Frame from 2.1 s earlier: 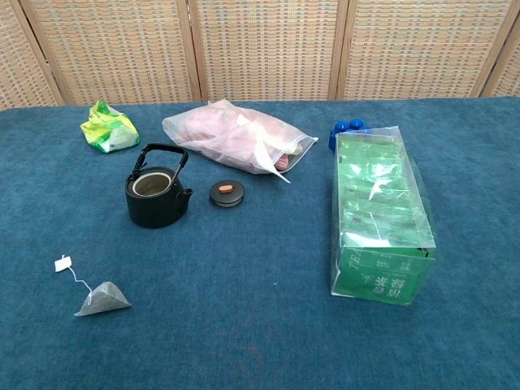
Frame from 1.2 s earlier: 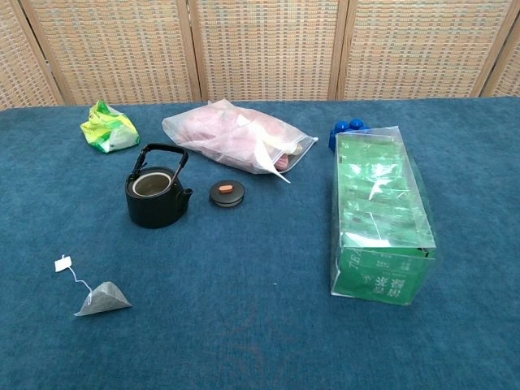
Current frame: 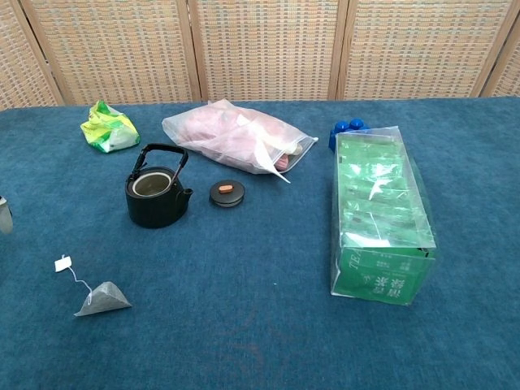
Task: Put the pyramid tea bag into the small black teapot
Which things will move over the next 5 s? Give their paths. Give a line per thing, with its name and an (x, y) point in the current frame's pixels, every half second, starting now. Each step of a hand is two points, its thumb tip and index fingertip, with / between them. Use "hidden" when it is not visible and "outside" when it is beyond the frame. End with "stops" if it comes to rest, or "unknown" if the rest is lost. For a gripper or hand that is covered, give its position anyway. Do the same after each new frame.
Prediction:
five-fingered robot hand: (0, 245)/(7, 232) (19, 253)/(30, 239) (45, 267)/(55, 251) (53, 274)/(63, 255) (61, 274)/(71, 256) (66, 272)/(74, 257) (68, 275)/(73, 261) (69, 272)/(72, 263) (69, 270)/(71, 265) (69, 265)/(72, 264) (70, 257)/(74, 258)

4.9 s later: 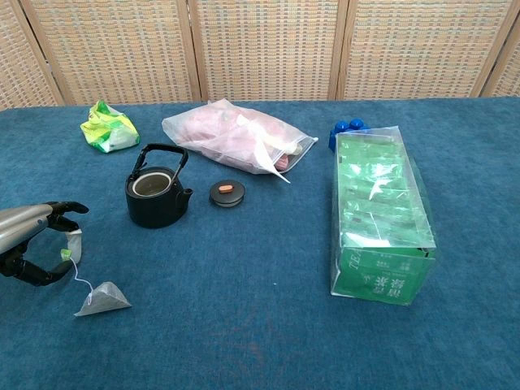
pyramid tea bag: (103, 298) (106, 295) (112, 286) (137, 201) (145, 177) (147, 158) (147, 158) (148, 165) (151, 179) stops
five-fingered robot hand: (71, 261)/(75, 262) (71, 229)/(75, 229) (76, 180)/(82, 180) (92, 121)/(98, 122) (110, 76)/(115, 78) (117, 96)/(122, 98) (125, 118)/(130, 120) (141, 128)/(146, 131) (152, 145)/(157, 147) (130, 169)/(137, 169) (99, 199)/(114, 194)

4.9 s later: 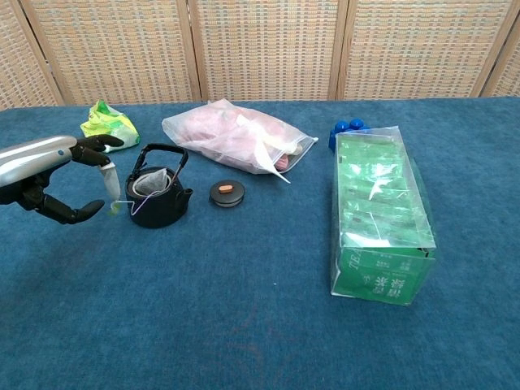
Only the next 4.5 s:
pyramid tea bag: (152, 183) (152, 183) (152, 183) (152, 183) (153, 184) (152, 189) (150, 193) stops
five-fingered robot hand: (103, 202)/(115, 199) (83, 187)/(109, 176) (72, 157)/(111, 153) (93, 166)/(132, 163) (118, 185)/(152, 184) (115, 201)/(148, 196) (113, 175)/(151, 172) (43, 151)/(83, 128) (1, 136)/(41, 101) outside

